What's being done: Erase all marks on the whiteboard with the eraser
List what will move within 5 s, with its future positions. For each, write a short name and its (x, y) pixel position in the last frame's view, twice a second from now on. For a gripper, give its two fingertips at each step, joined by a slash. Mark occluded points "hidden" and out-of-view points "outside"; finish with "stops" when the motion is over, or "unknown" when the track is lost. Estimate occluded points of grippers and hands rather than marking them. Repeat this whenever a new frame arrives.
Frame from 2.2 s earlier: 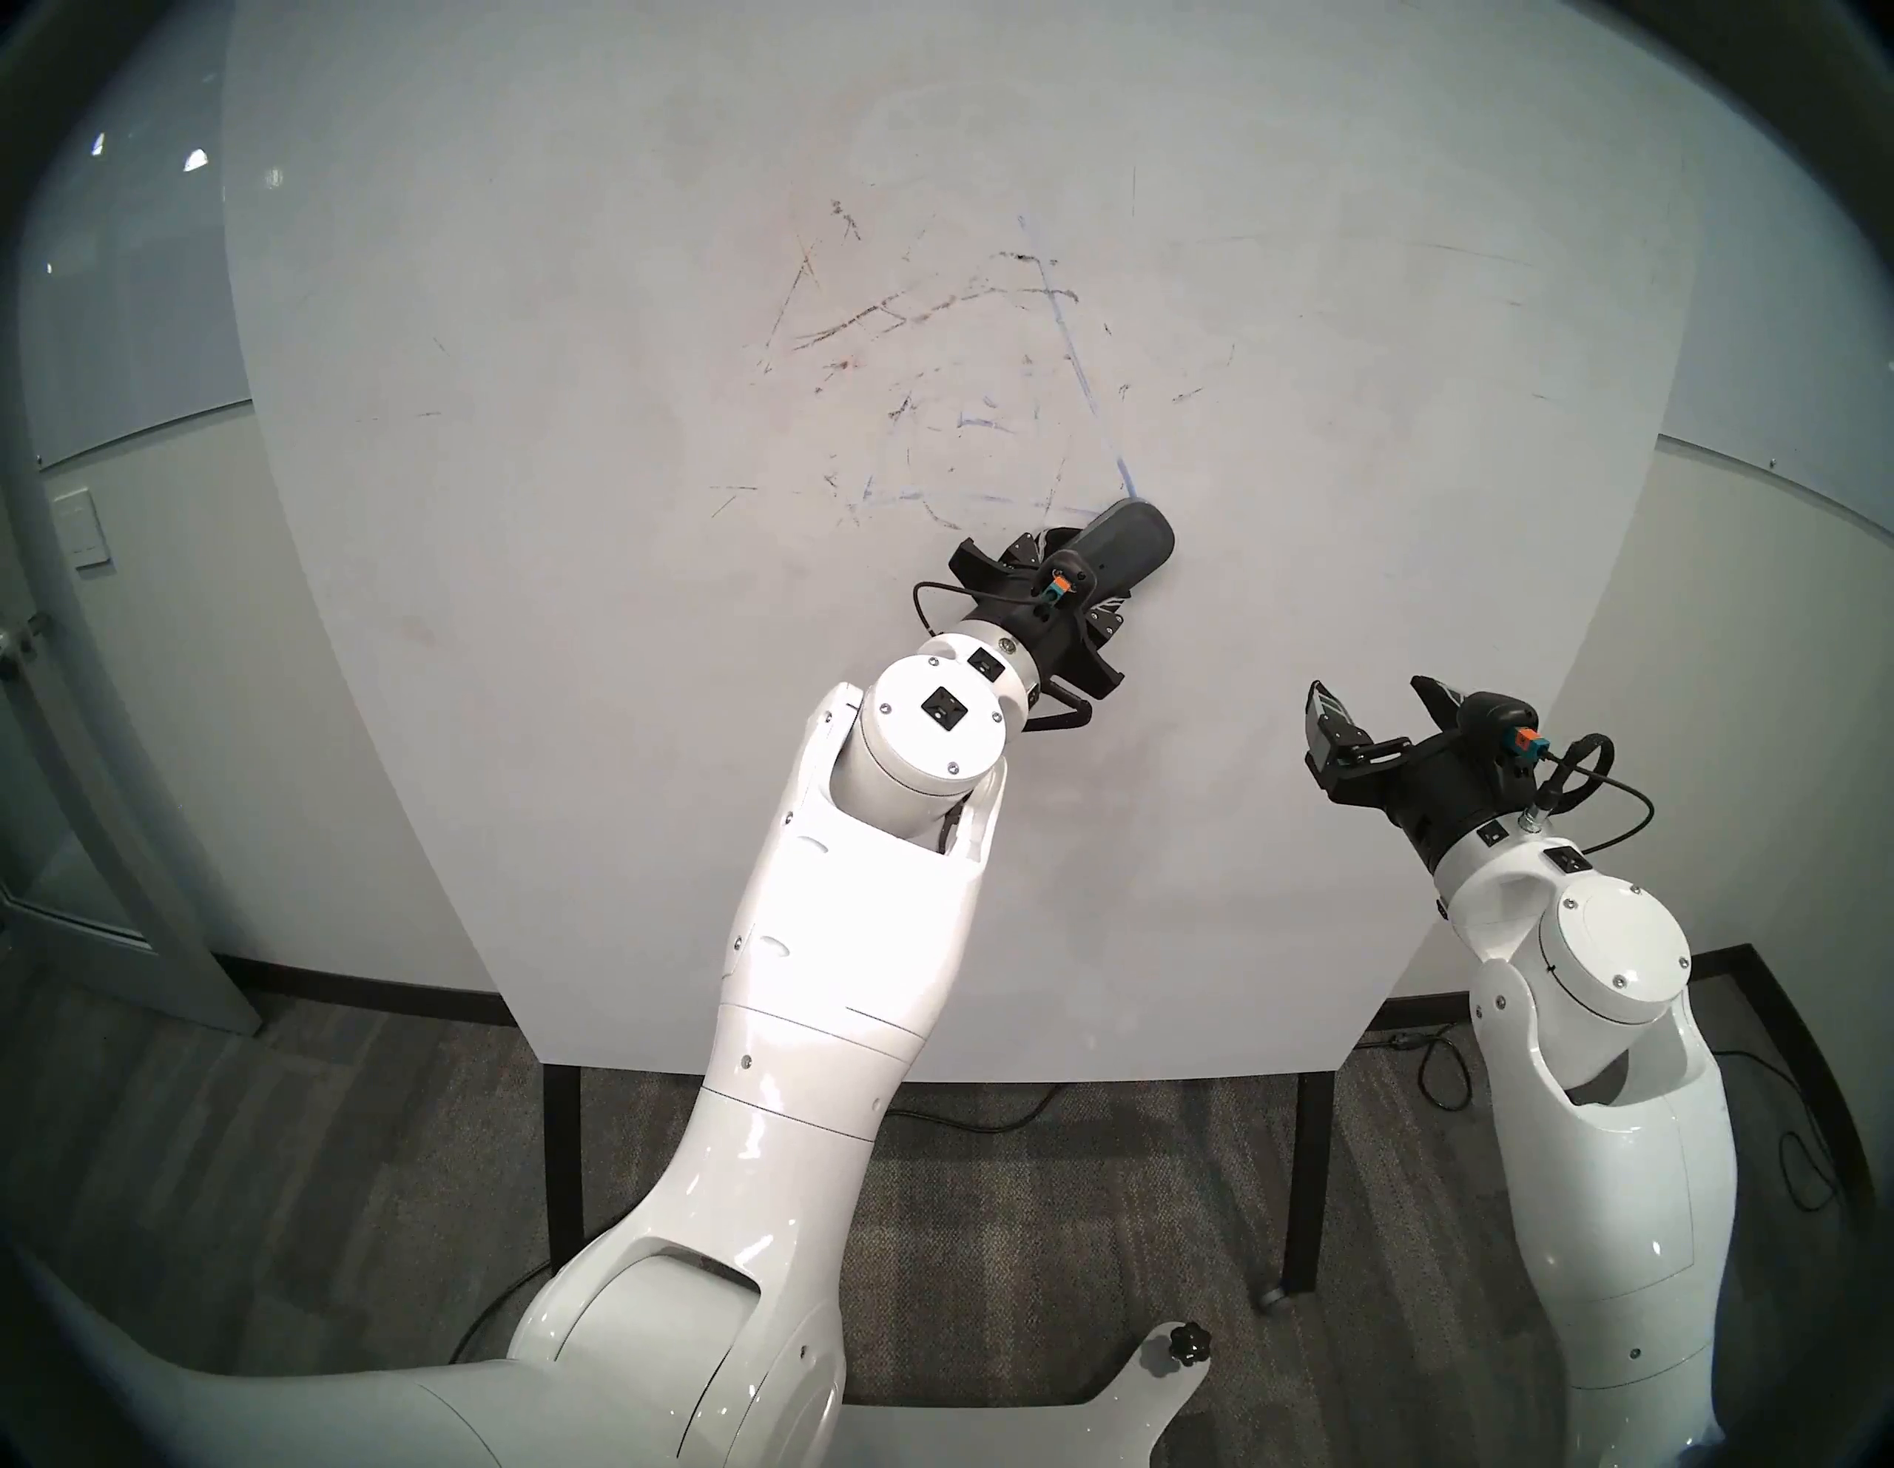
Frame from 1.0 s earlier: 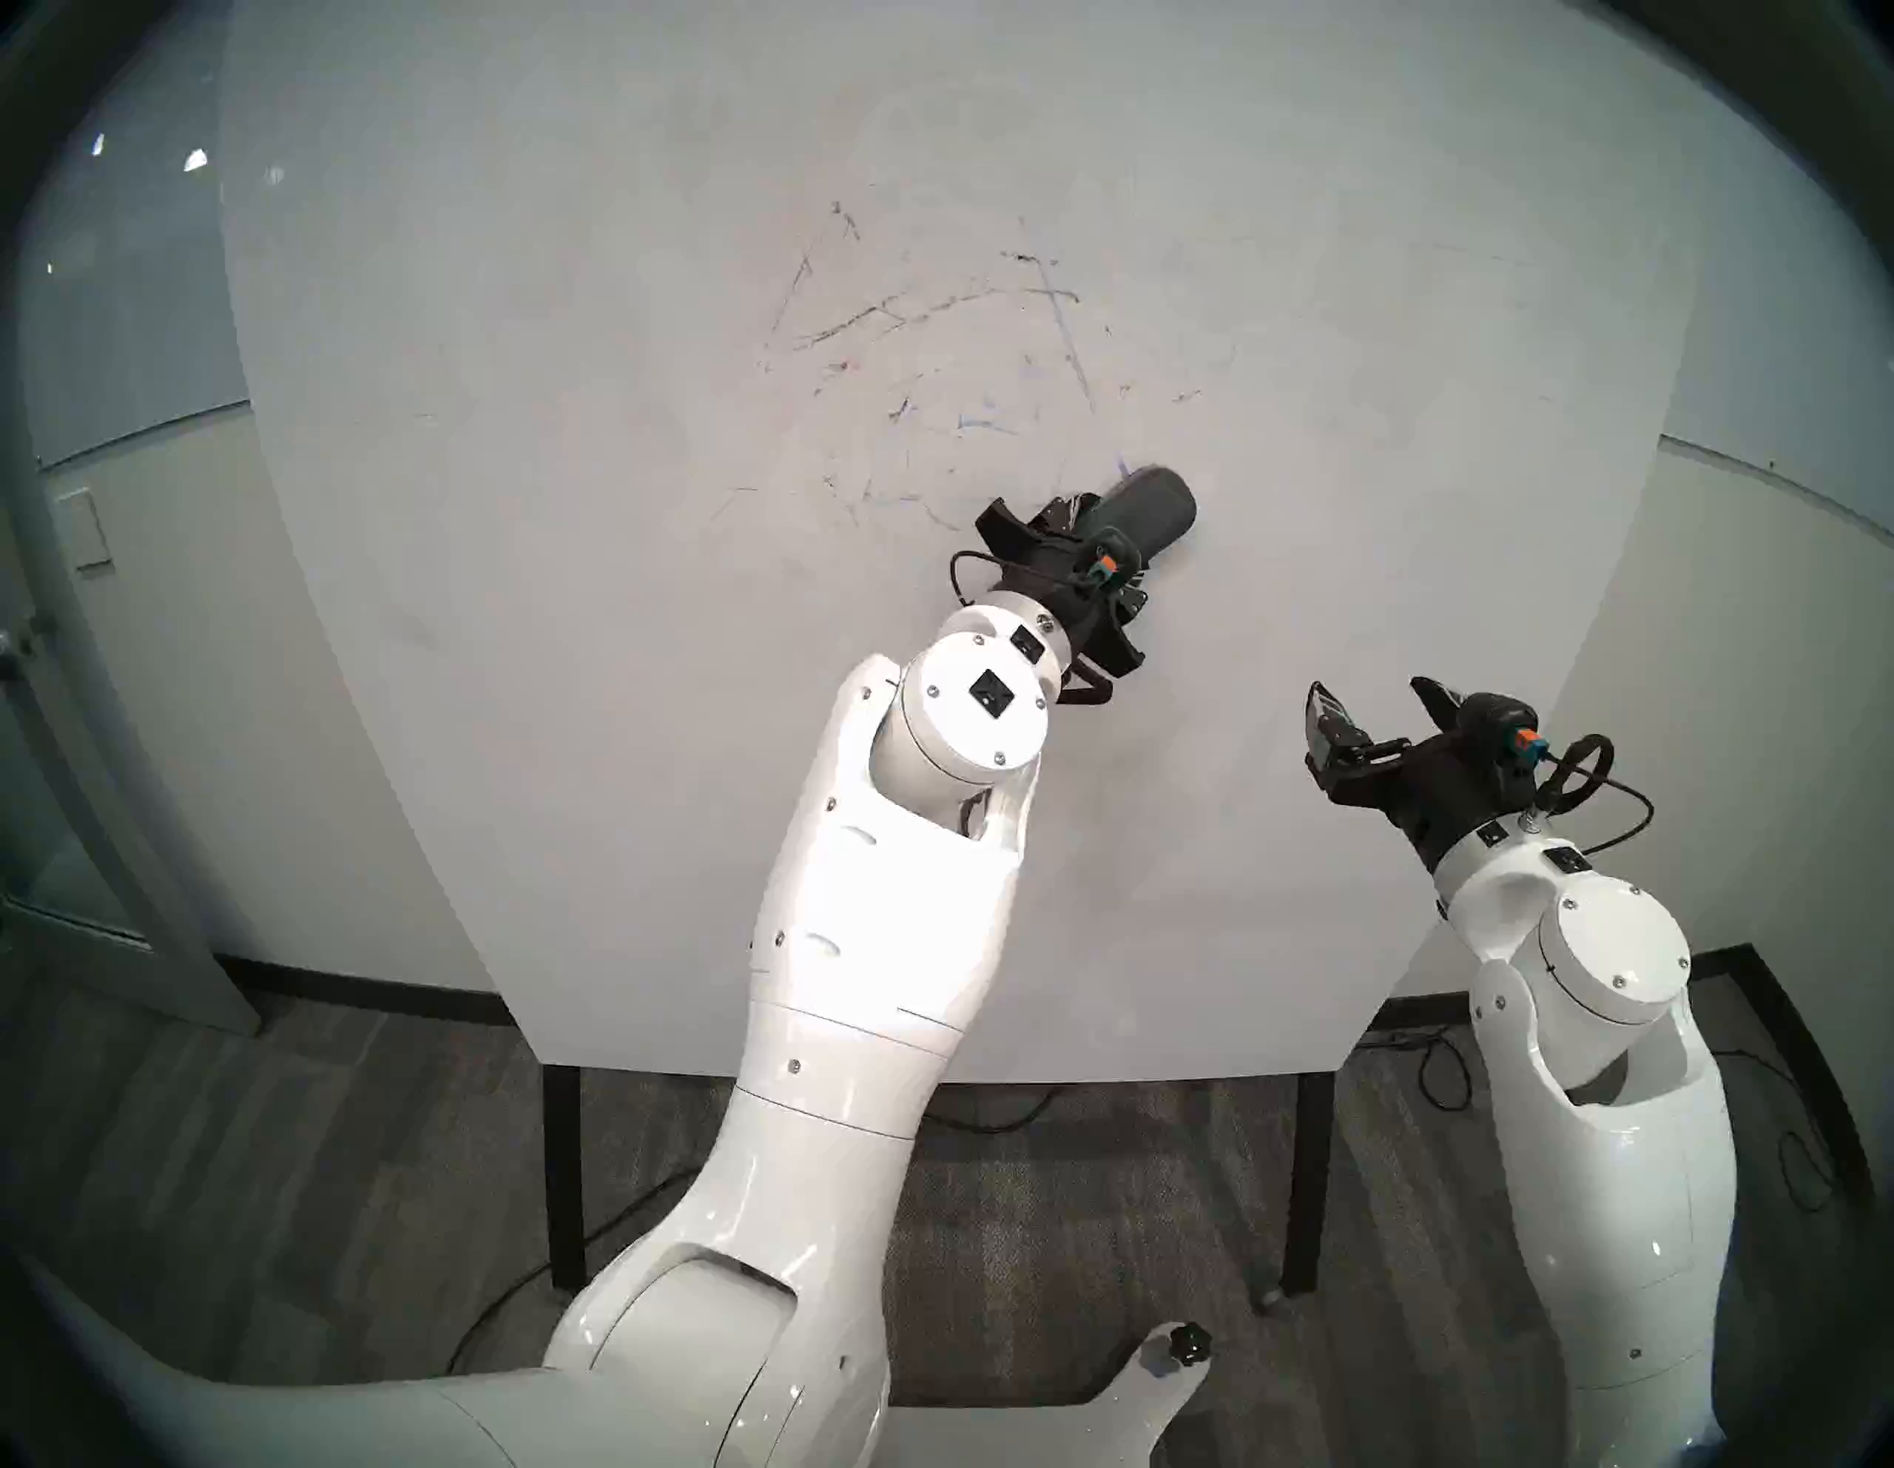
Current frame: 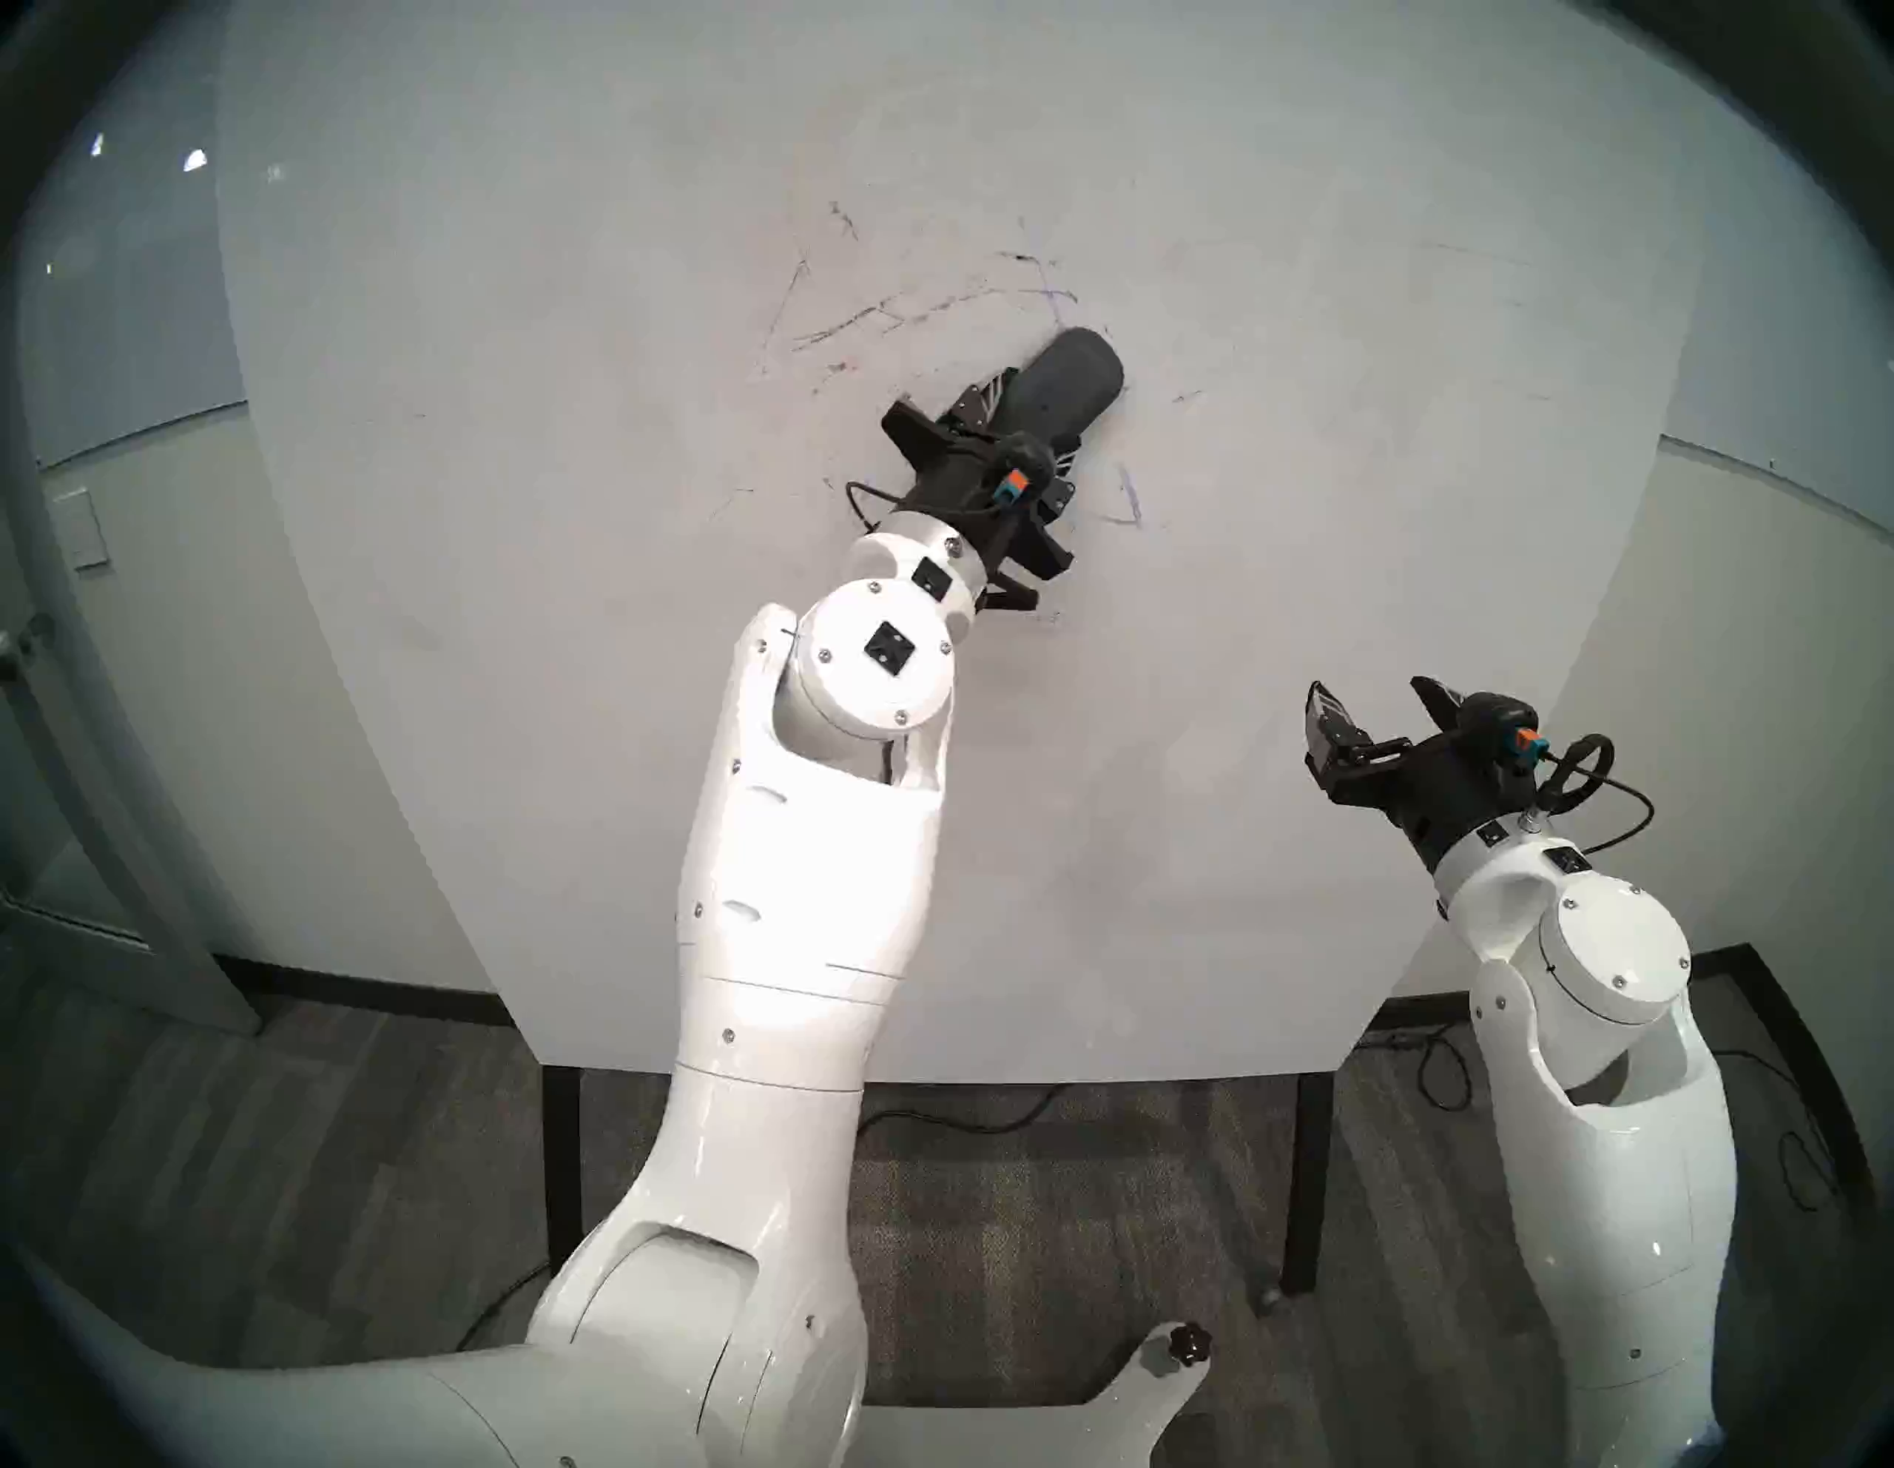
dark grey whiteboard eraser: (1051, 400) (903, 527) (796, 490) (746, 470) (746, 468) (746, 468) (746, 468) (746, 468) (743, 467) (791, 479) (854, 488)
robot's left gripper: (1022, 375)/(1066, 421) (879, 497)/(923, 536) (760, 456)/(815, 482) (723, 450)/(781, 465) (723, 431)/(794, 448) (707, 344)/(820, 377) (679, 319)/(801, 350) (688, 426)/(794, 453) (711, 443)/(775, 462) (783, 465)/(841, 485) (824, 466)/(879, 488)

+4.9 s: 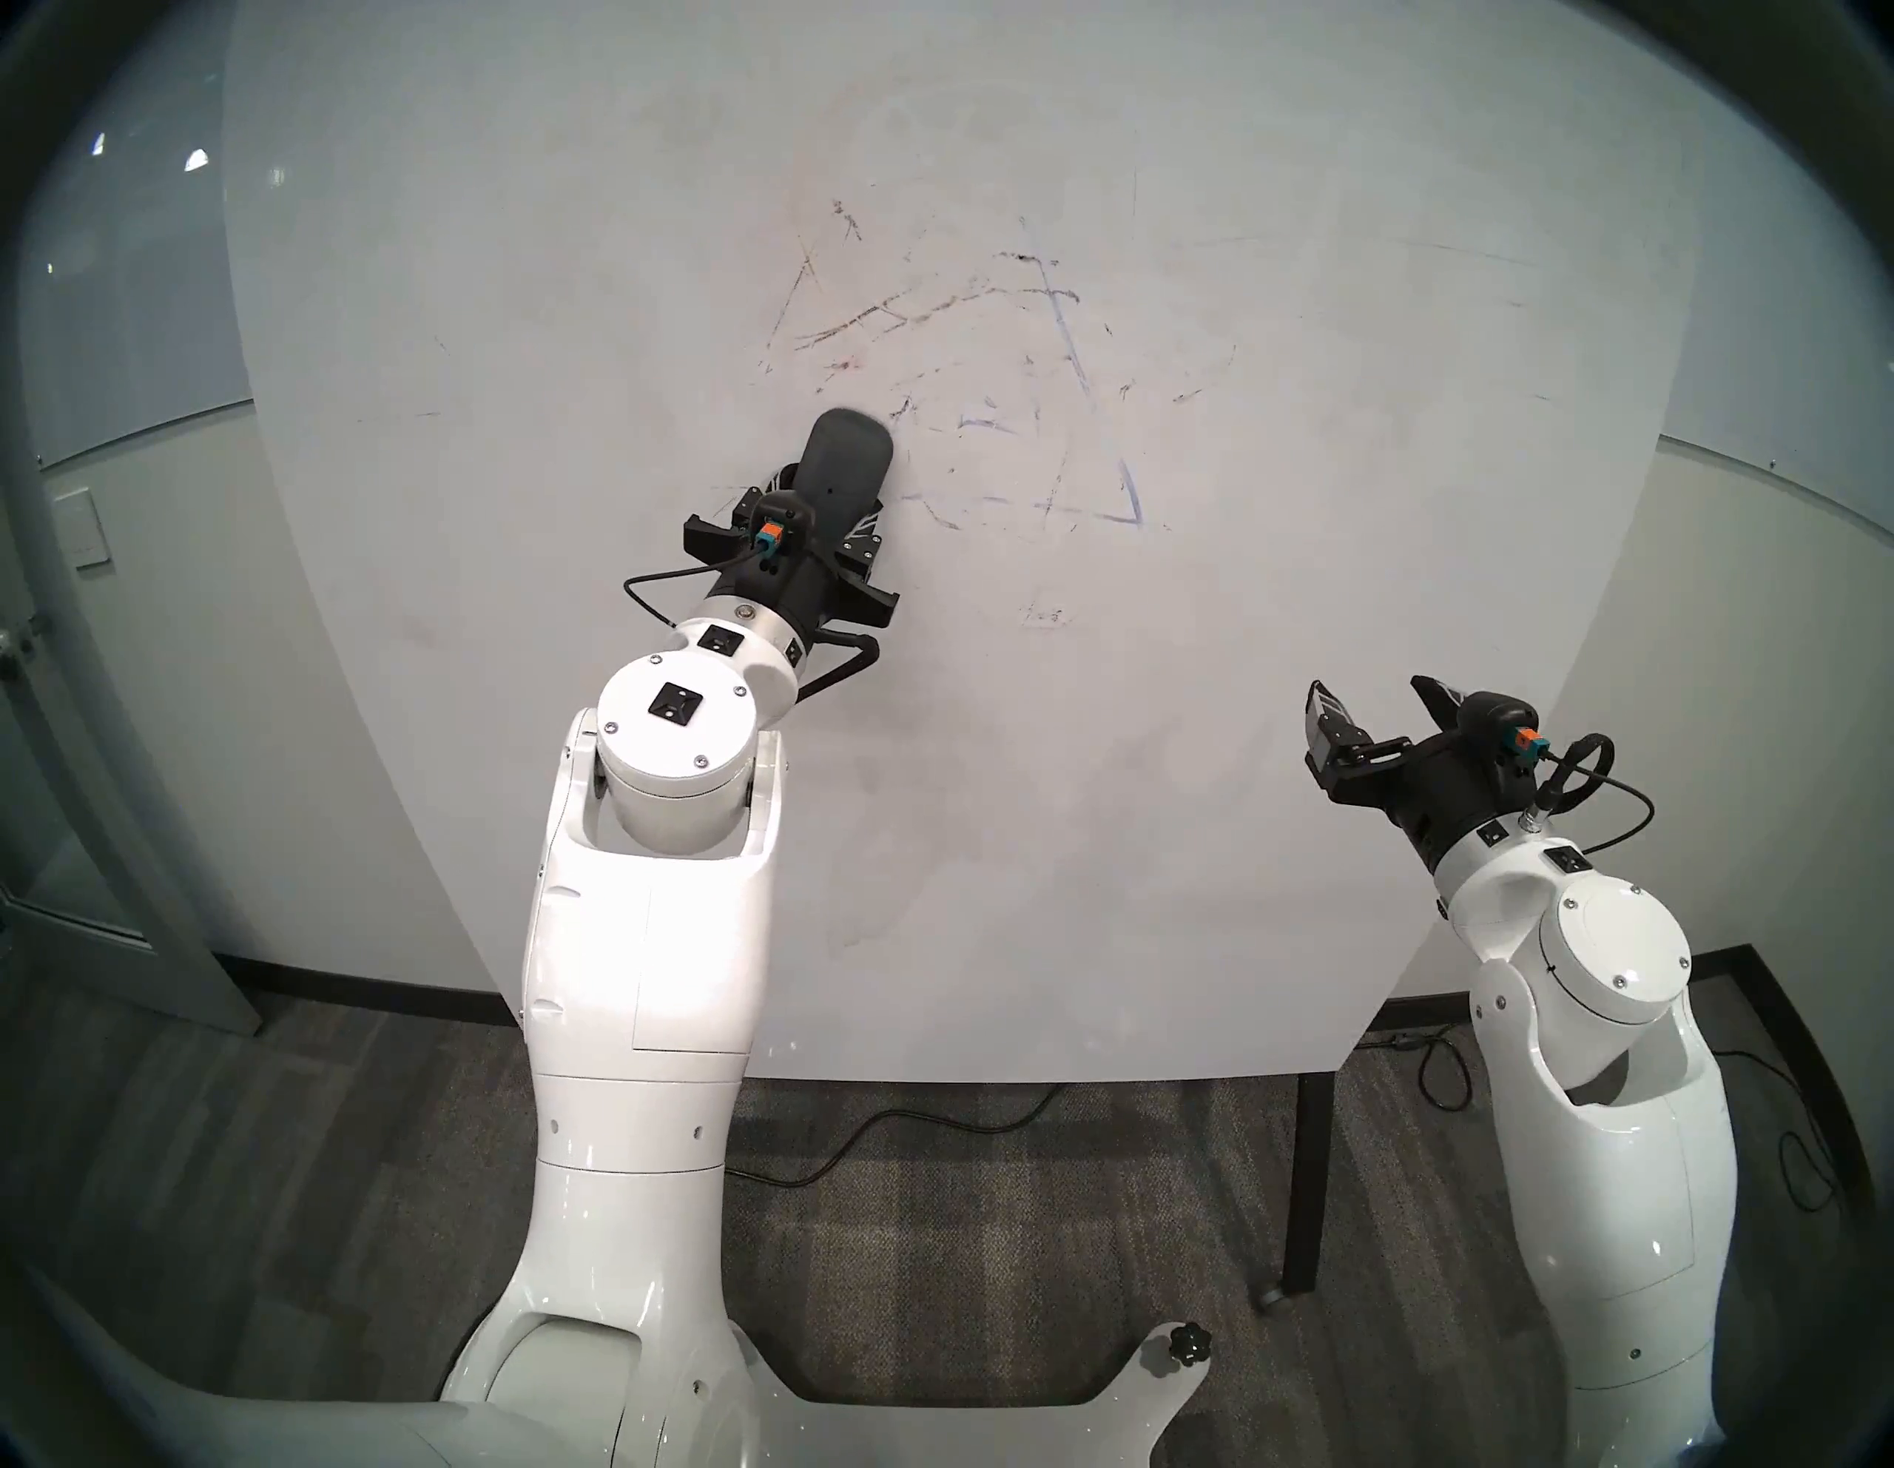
dark grey whiteboard eraser: (832, 488) (943, 488) (980, 504) (999, 523) stops
robot's left gripper: (816, 469)/(871, 491) (916, 461)/(971, 487) (984, 501)/(1036, 528) (980, 498)/(1031, 526) (977, 478)/(1056, 519) (961, 430)/(1055, 477) (952, 394)/(1061, 445) (832, 451)/(939, 499) (723, 588)/(820, 633) (661, 681)/(757, 730) (625, 708)/(722, 748)

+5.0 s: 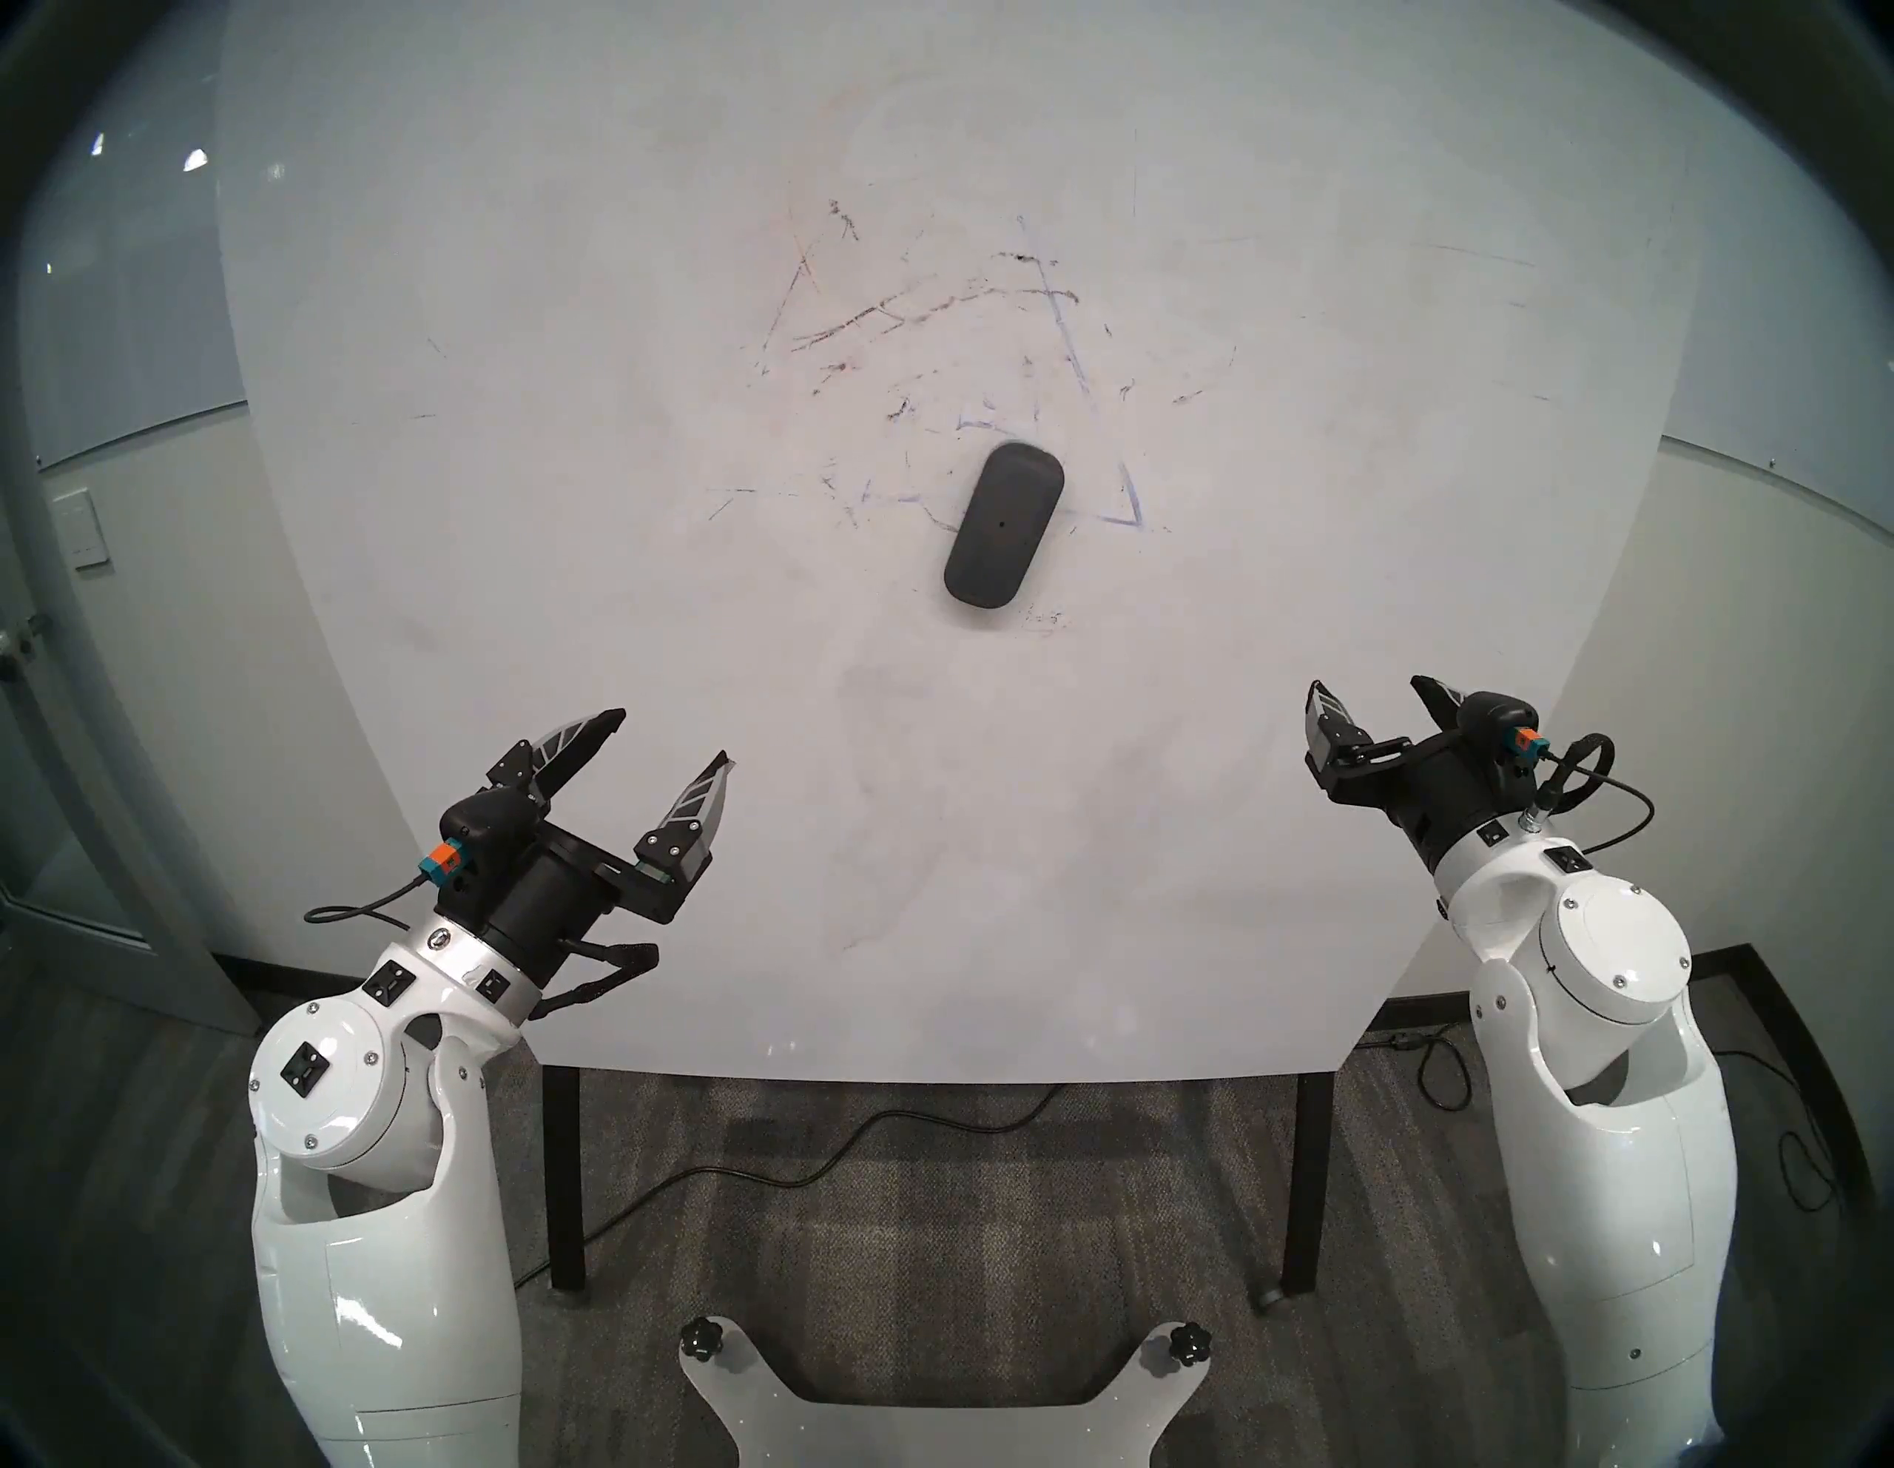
robot's right gripper: (1410, 682)/(1315, 687) (1410, 682)/(1315, 687) (1384, 684)/(1288, 691) (1351, 686)/(1252, 692) (1291, 682)/(1191, 689) (1217, 687)/(1115, 699) (1130, 680)/(1027, 692) (1099, 620)/(996, 615) (1071, 598)/(971, 577) (1054, 586)/(957, 553) (1041, 564)/(945, 521)

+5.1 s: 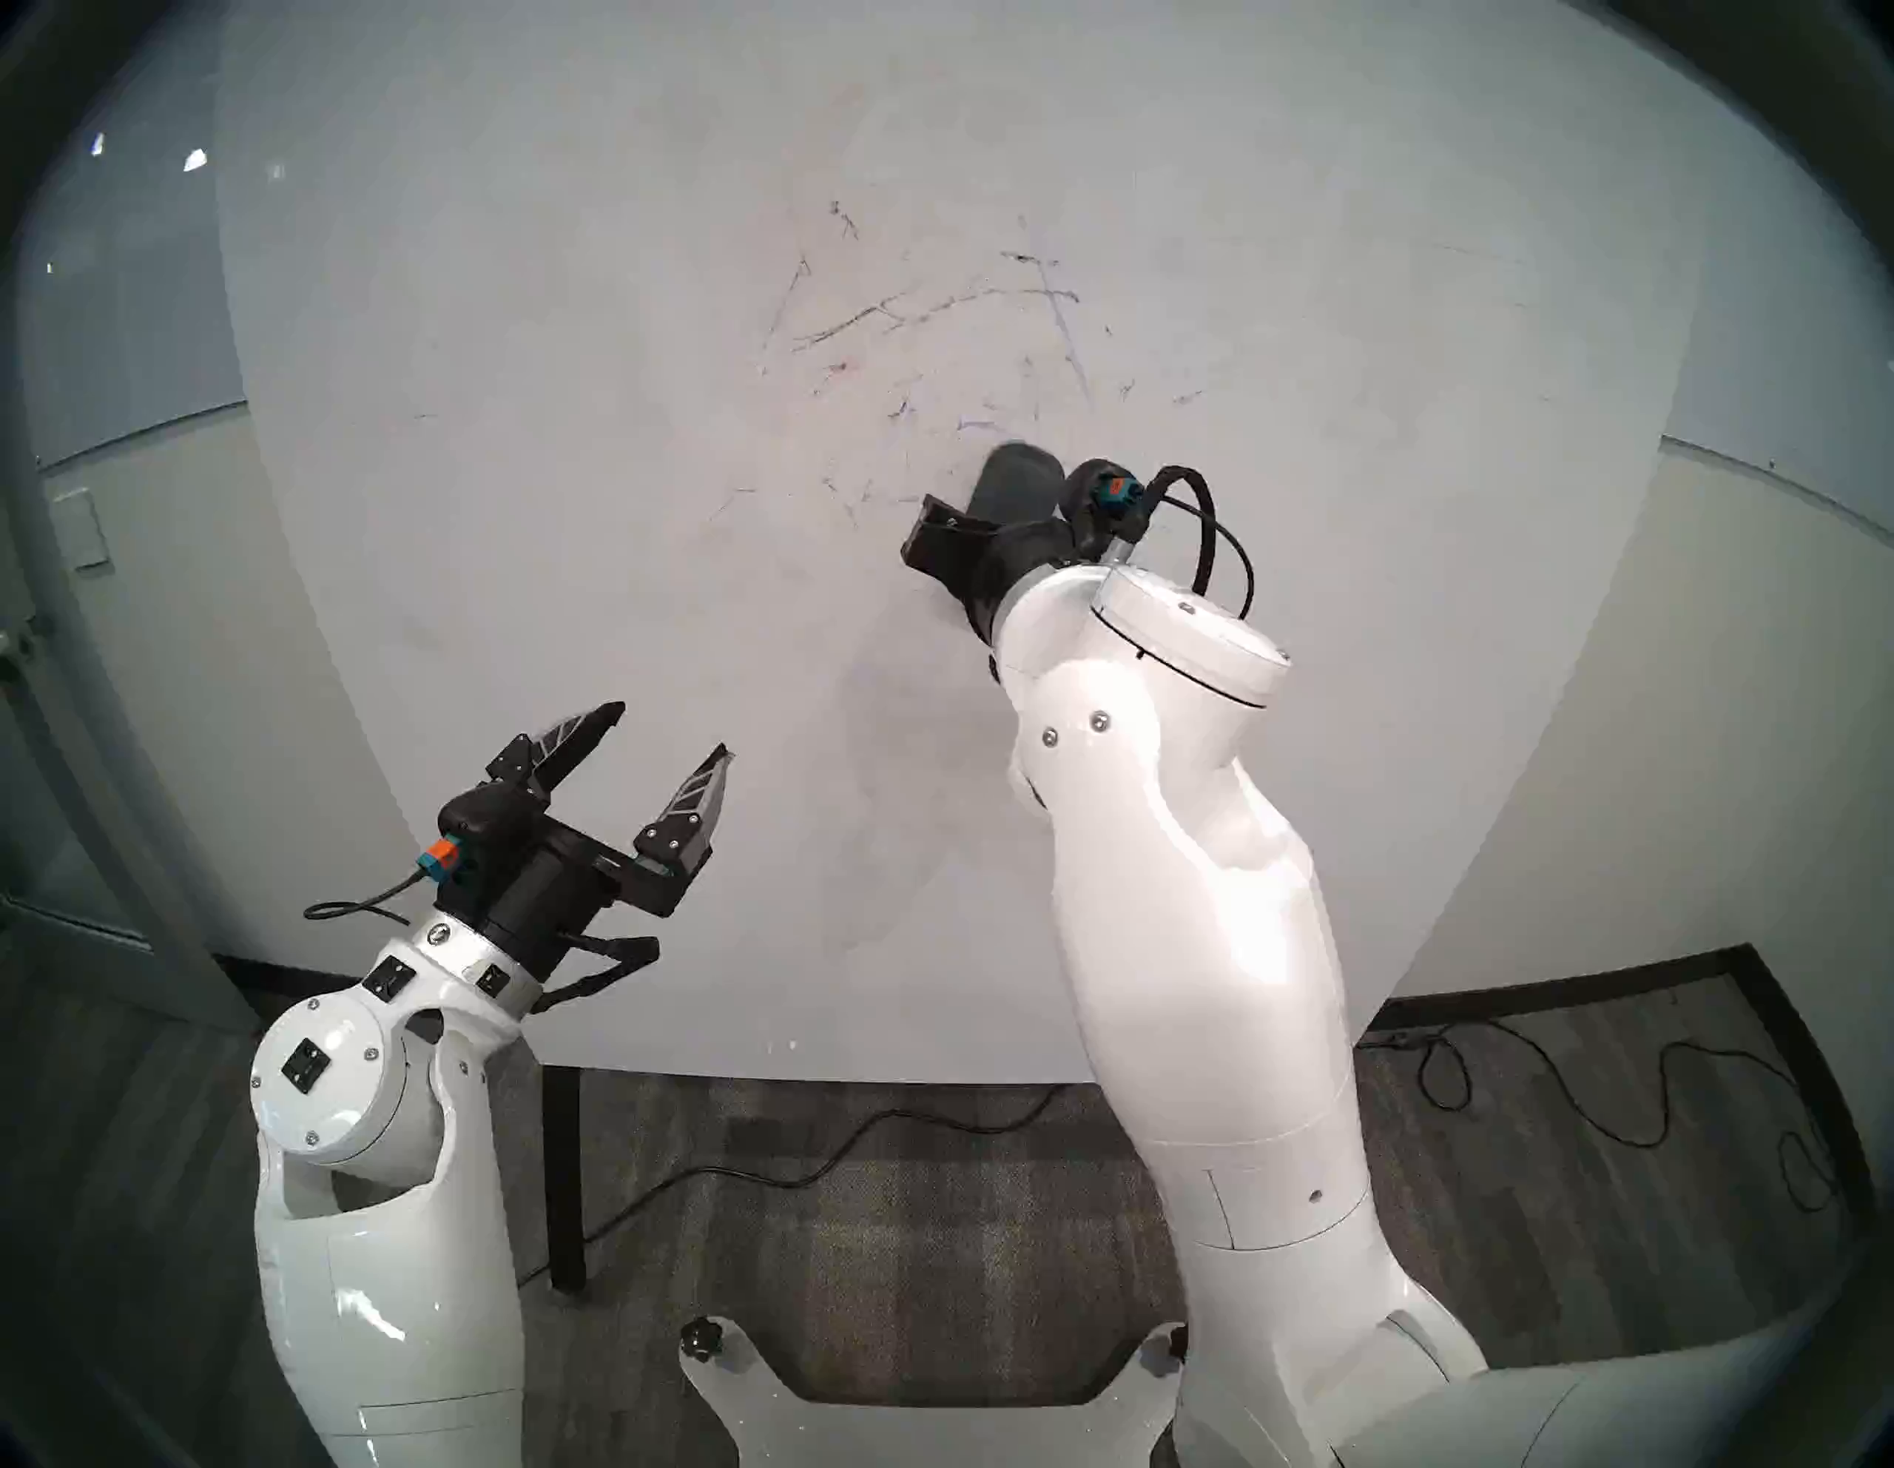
dark grey whiteboard eraser: (1003, 527) (1003, 527) (1003, 527) (1003, 527) (1003, 527) (1003, 527) (991, 527) (962, 527) (932, 536) (914, 533) (891, 488)
robot's right gripper: (1036, 563)/(940, 519) (1008, 547)/(908, 508) (1027, 545)/(925, 511) (1040, 537)/(938, 502) (1052, 541)/(955, 504) (1050, 545)/(954, 509) (1027, 539)/(975, 519) (985, 539)/(933, 525) (956, 546)/(902, 537) (939, 535)/(885, 529) (912, 496)/(859, 492)

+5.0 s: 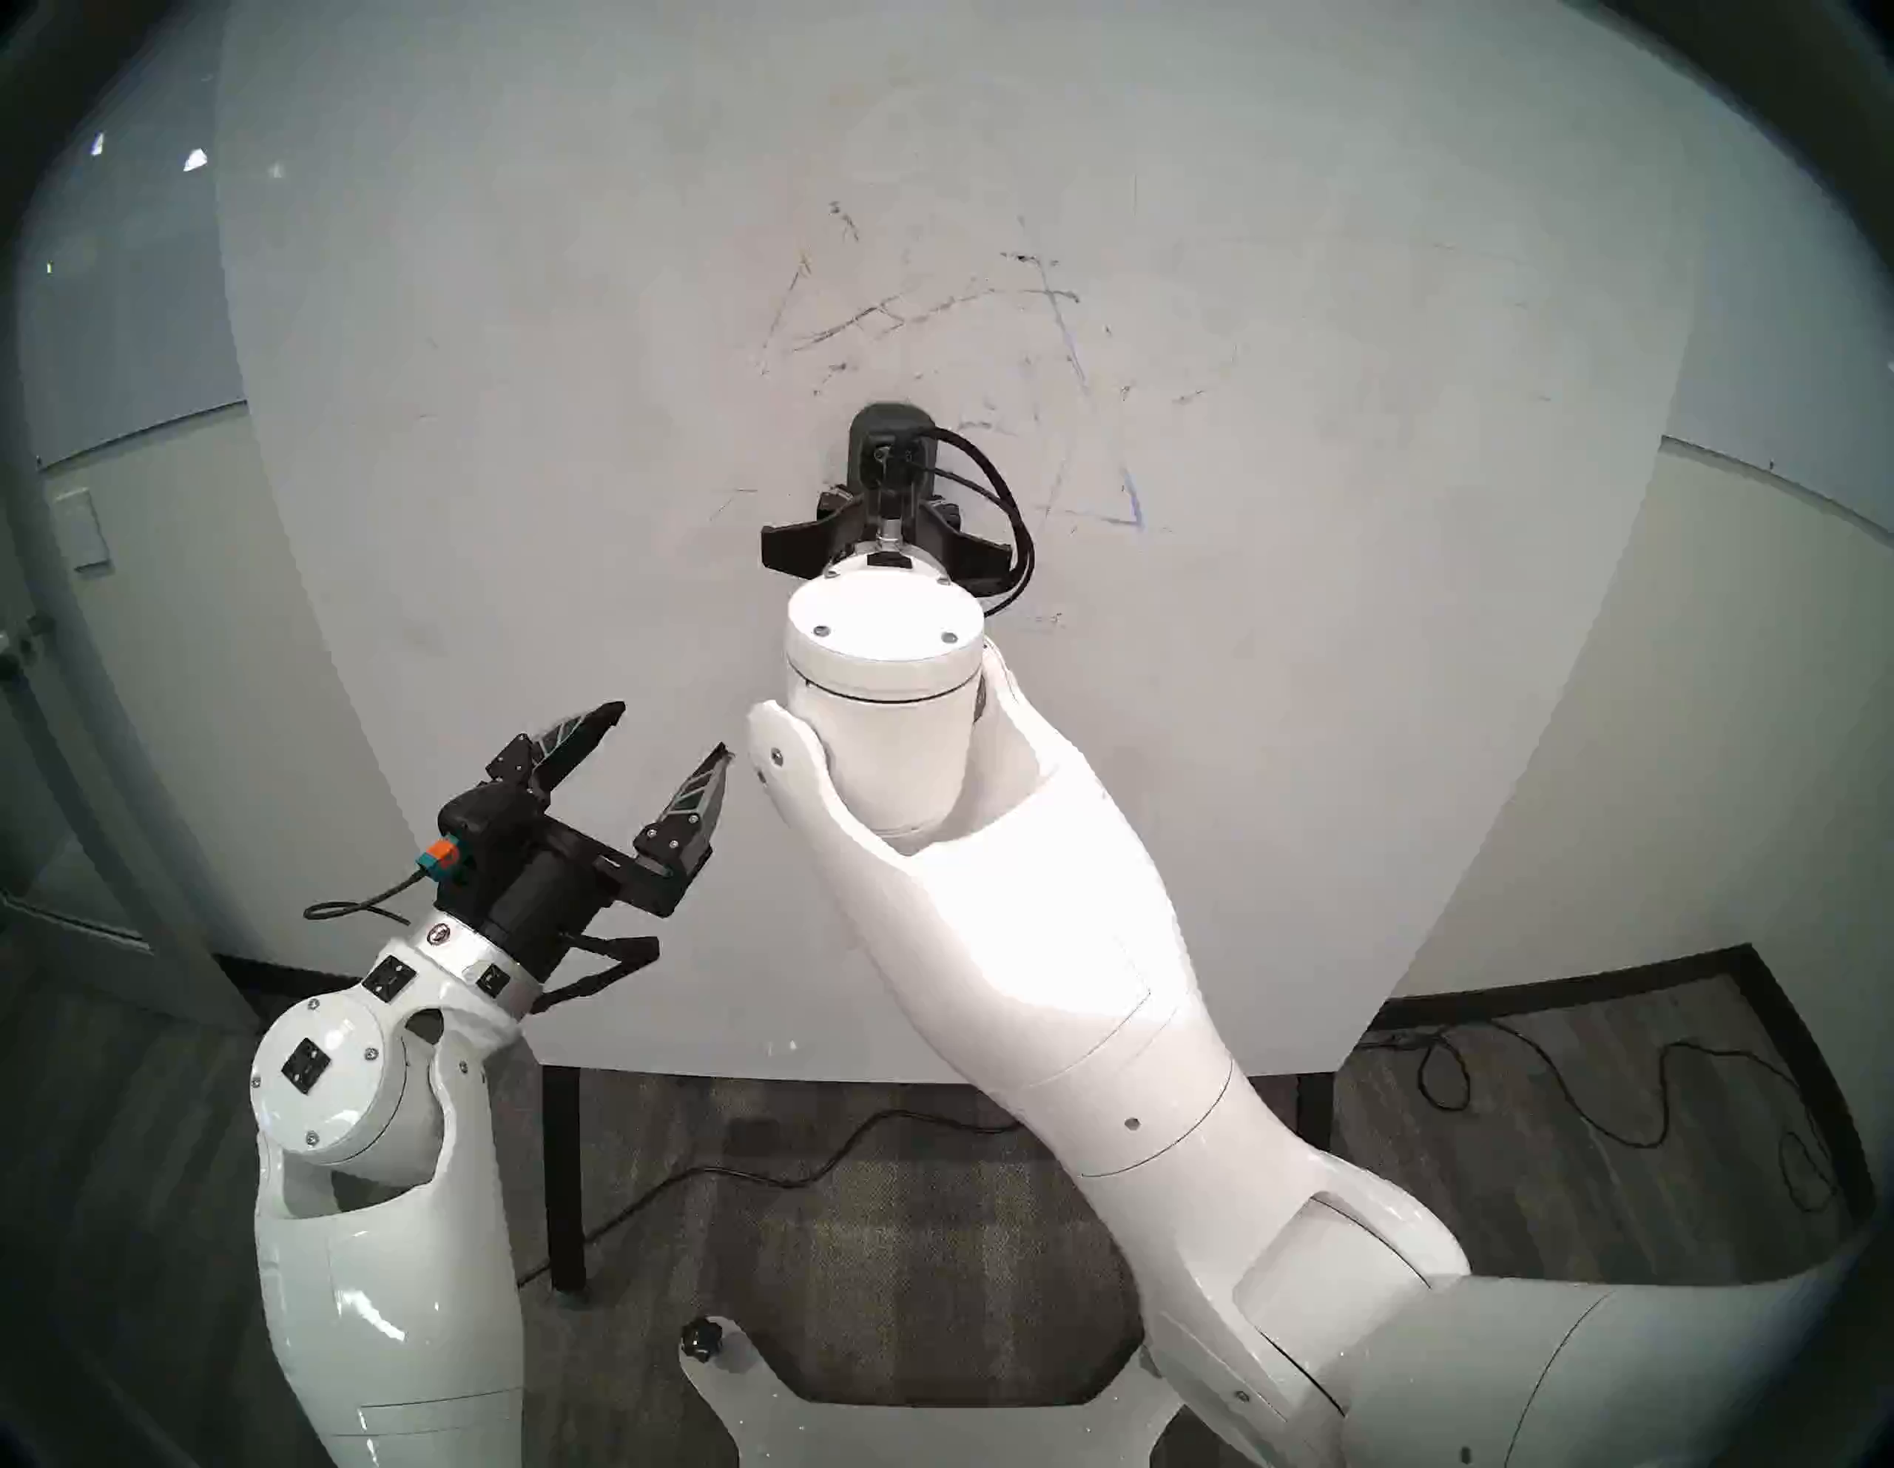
dark grey whiteboard eraser: (891, 488) (888, 497) (895, 500) (939, 488) (977, 479) (999, 477) (1042, 475) (1110, 472) (1177, 469) (1249, 466) (1323, 465)
robot's right gripper: (912, 496)/(859, 492) (920, 505)/(869, 502) (929, 503)/(879, 500) (980, 488)/(931, 482) (1011, 484)/(963, 477) (1035, 482)/(992, 476) (1071, 480)/(1036, 475) (1117, 478)/(1087, 473) (1193, 475)/(1172, 470) (1347, 478)/(1337, 475) (1346, 471)/(1342, 469)

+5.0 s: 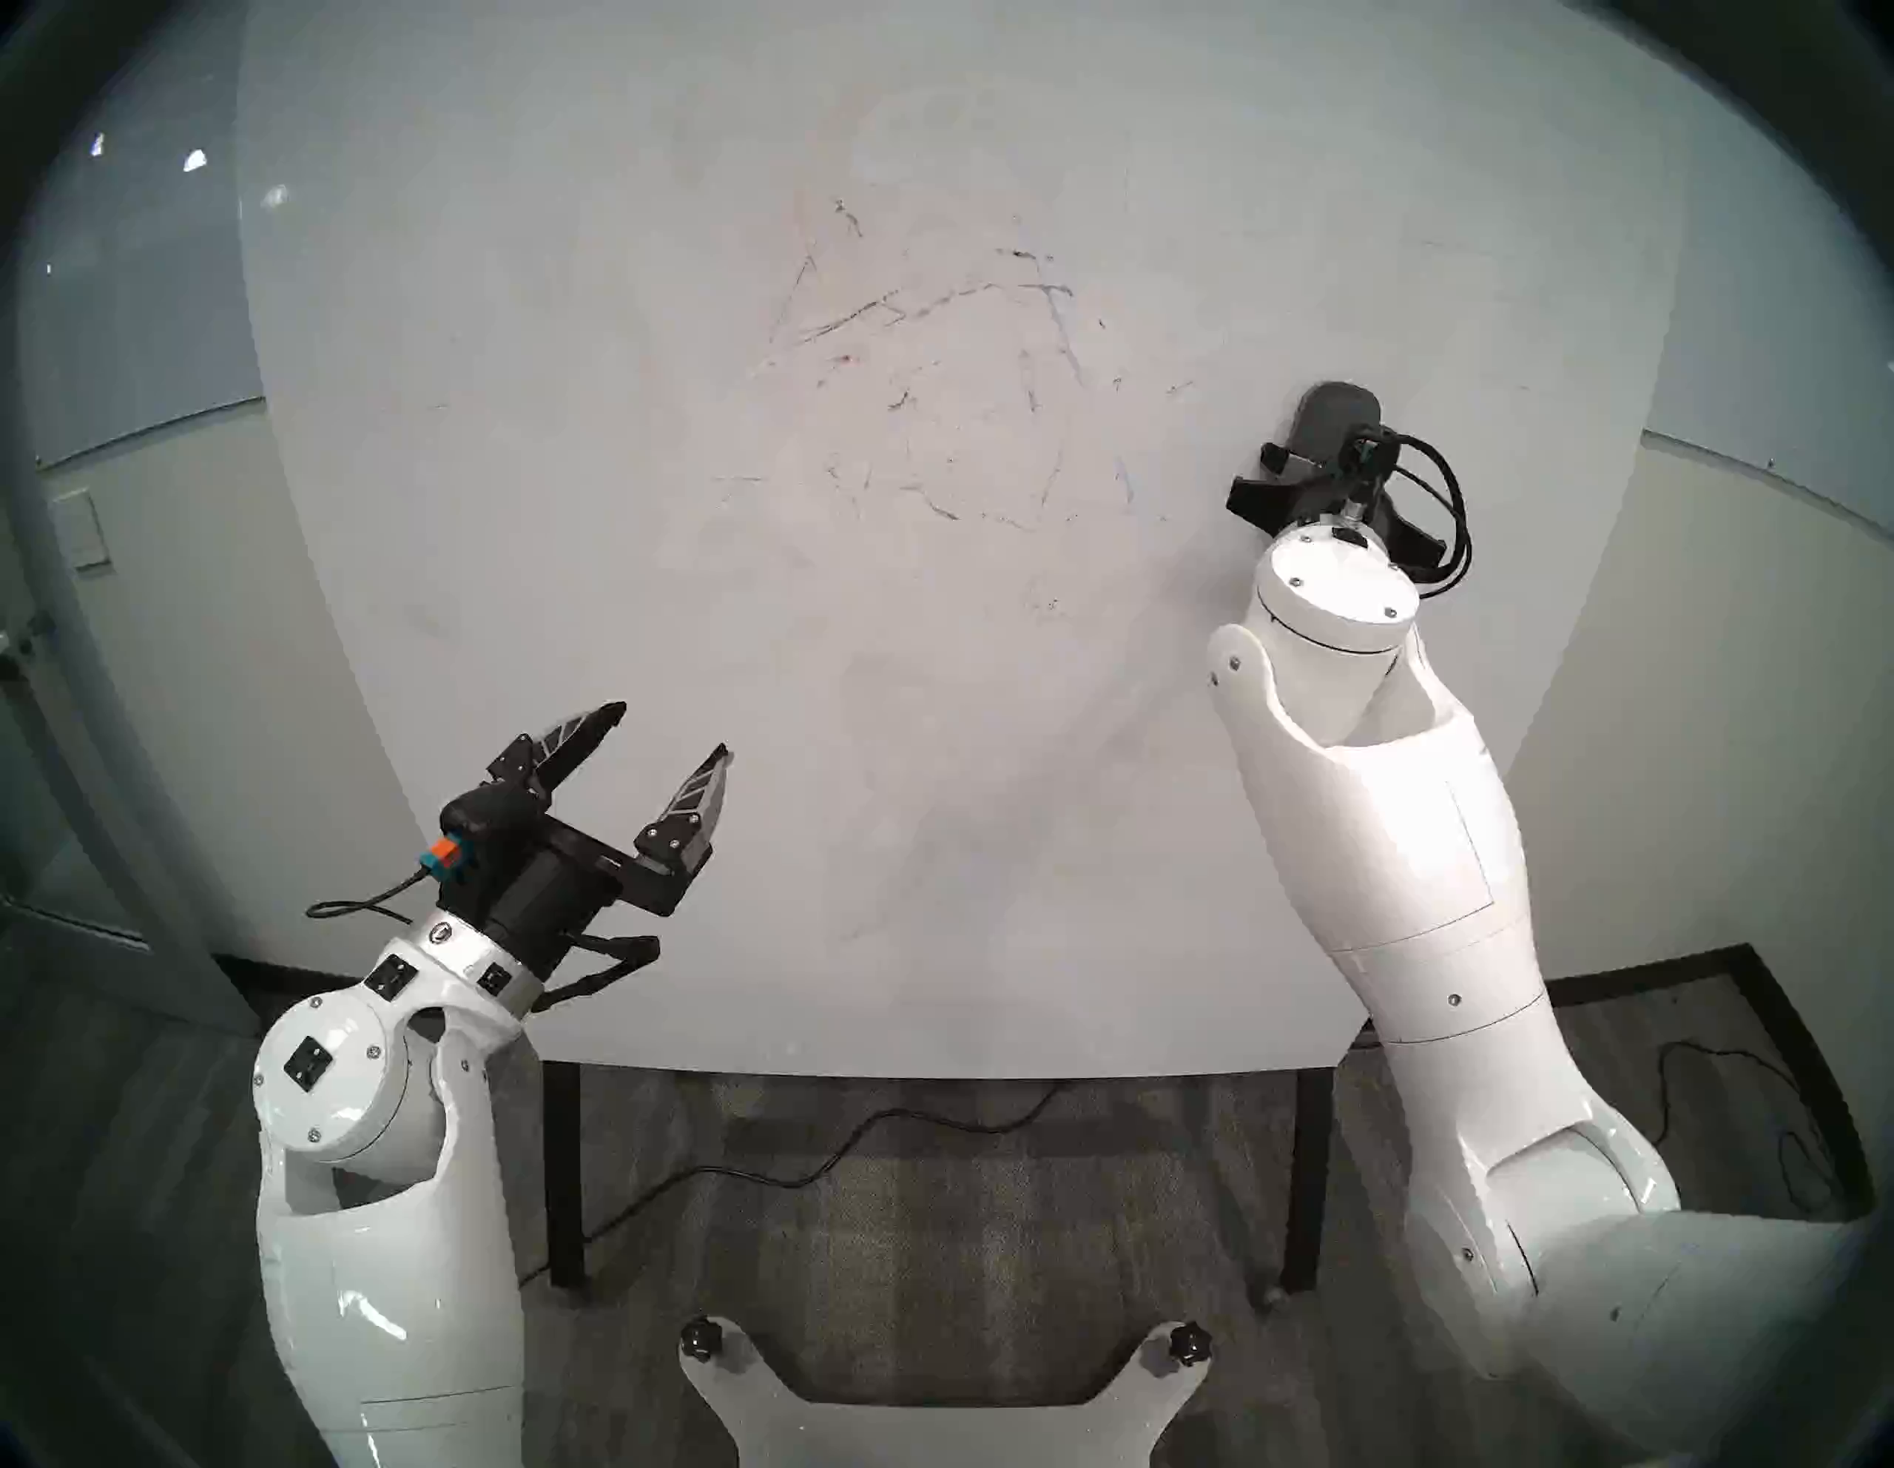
dark grey whiteboard eraser: (1323, 465) (1302, 465) (1240, 471) (1158, 499) (1092, 513) (1087, 474) (1067, 431) (1068, 380) (1060, 350) (1054, 398) (1065, 441)
robot's right gripper: (1346, 471)/(1342, 469) (1320, 472)/(1315, 470) (1249, 477)/(1229, 474) (1123, 520)/(1100, 519) (1121, 518)/(1098, 517) (1108, 478)/(1085, 477) (1093, 437)/(1069, 438) (1098, 384)/(1069, 384) (1087, 351)/(1056, 352) (1083, 412)/(1053, 413) (1095, 447)/(1066, 448)

